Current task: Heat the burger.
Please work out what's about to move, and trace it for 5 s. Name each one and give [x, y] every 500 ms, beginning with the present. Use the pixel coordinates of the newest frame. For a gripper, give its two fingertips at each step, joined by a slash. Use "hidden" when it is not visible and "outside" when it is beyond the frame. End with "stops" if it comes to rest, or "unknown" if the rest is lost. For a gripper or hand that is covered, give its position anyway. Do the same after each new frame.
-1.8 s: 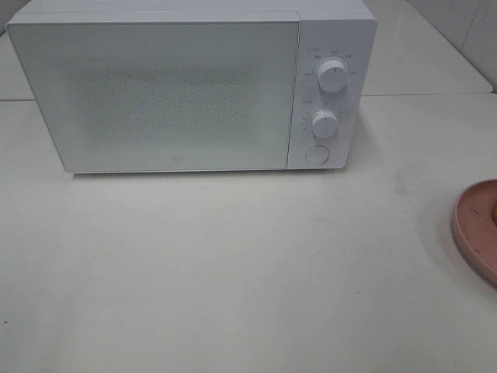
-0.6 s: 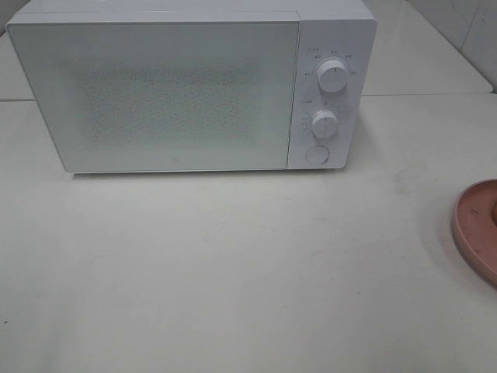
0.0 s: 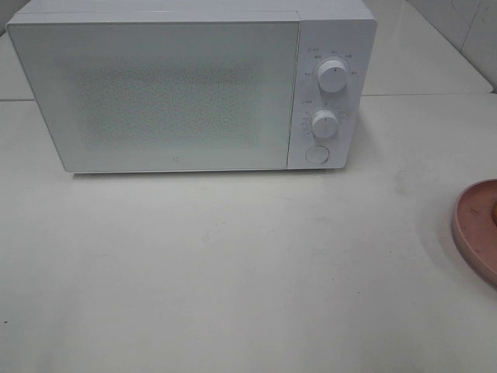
black robot gripper: outside outside outside outside outside [363, 142]/[370, 142] [341, 160]/[347, 160] [343, 156]/[348, 158] [352, 168]/[355, 173] [358, 186]/[359, 192] [345, 190]/[347, 197]

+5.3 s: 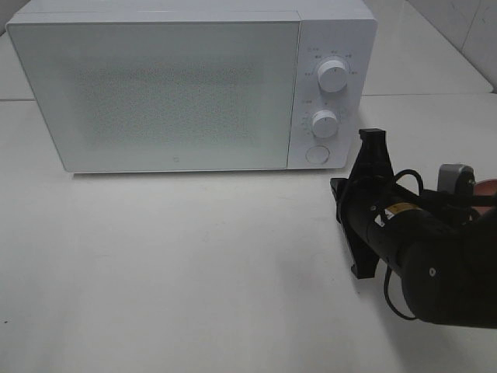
white microwave door: [163, 93] [163, 93] [163, 93] [163, 93] [163, 95] [156, 112] [121, 161] [93, 182] stops
black robot gripper: [333, 181]/[335, 187] [322, 165]/[324, 171] [320, 155]/[322, 160] [315, 152]/[316, 157] [314, 152]/[316, 157] [312, 151]/[314, 156] [313, 150]/[314, 155] [317, 149]/[319, 154] [327, 154]/[328, 159] [326, 169]/[325, 174] [343, 200]/[340, 204]

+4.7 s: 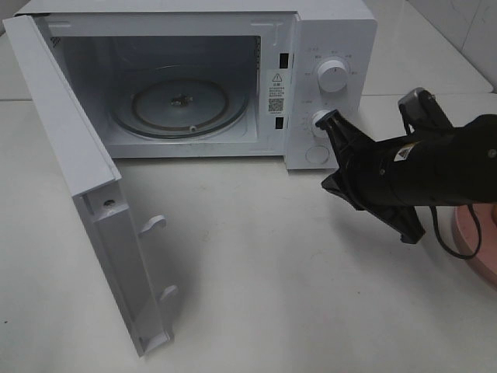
black robot gripper: [325, 182]/[323, 186] [355, 212]/[351, 216] [383, 234]/[378, 238] [409, 227]/[402, 233] [435, 220]/[427, 227] [463, 202]/[449, 215] [478, 235]/[457, 261] [478, 241]/[450, 271] [475, 245]/[441, 278] [476, 253]/[454, 275] [479, 259]/[472, 268]

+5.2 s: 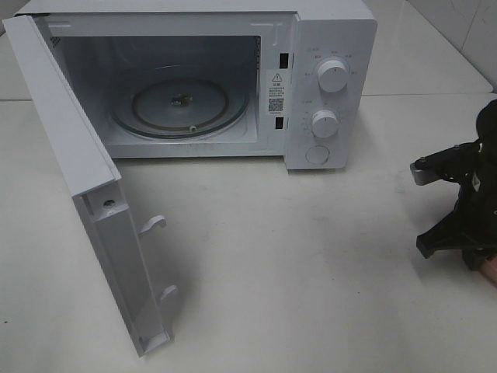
pink plate: [491, 232] [494, 225] hidden hidden hidden hidden [460, 199] [395, 206] [334, 202] [291, 191] [280, 184]
burger with lettuce: hidden hidden hidden hidden hidden hidden [467, 165] [385, 169] [309, 163] [259, 157] [246, 155]
black robot gripper: [480, 260]/[473, 269] [484, 254]/[477, 264] [492, 246]/[486, 256] [495, 242]/[492, 253] [492, 237]/[491, 249] [482, 229]/[481, 243] [472, 222]/[471, 236] [421, 229]/[421, 242] [372, 227]/[373, 240] [339, 216]/[341, 228] [332, 207]/[334, 220]

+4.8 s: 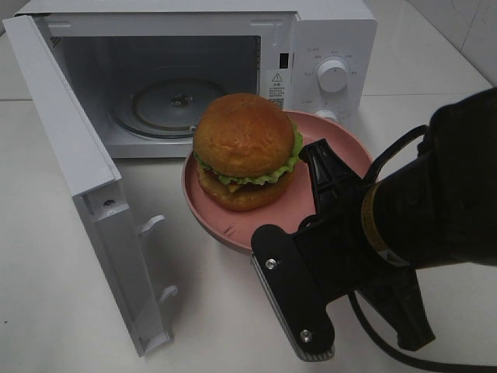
pink plate: [280, 183] [280, 186] [275, 179] [264, 171] [240, 159] [212, 142] [194, 128] [181, 118] [173, 107] [174, 96] [178, 95]
burger with lettuce: [246, 152] [246, 160] [246, 152] [238, 144] [216, 133] [190, 117] [174, 103] [162, 95] [153, 88] [154, 75] [159, 74]
black robot gripper: [330, 207]/[332, 219] [336, 208]/[337, 220] [333, 198]/[335, 211] [322, 190]/[324, 202] [294, 175]/[295, 186] [259, 156]/[261, 167] [236, 140]/[238, 151] [218, 131]/[220, 140] [200, 121]/[202, 131] [196, 113]/[197, 122] [195, 111]/[196, 121]

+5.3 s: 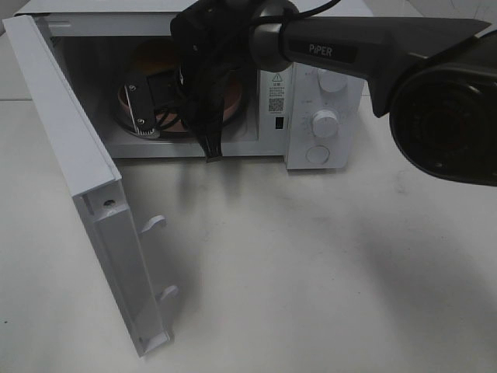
black robot gripper: [194, 110]/[196, 120] [196, 111]/[193, 127] [198, 103]/[186, 143] [215, 108]/[206, 154] [233, 113]/[227, 166] [266, 122]/[258, 180] [328, 135]/[314, 202] [424, 151]/[393, 222] outside outside outside

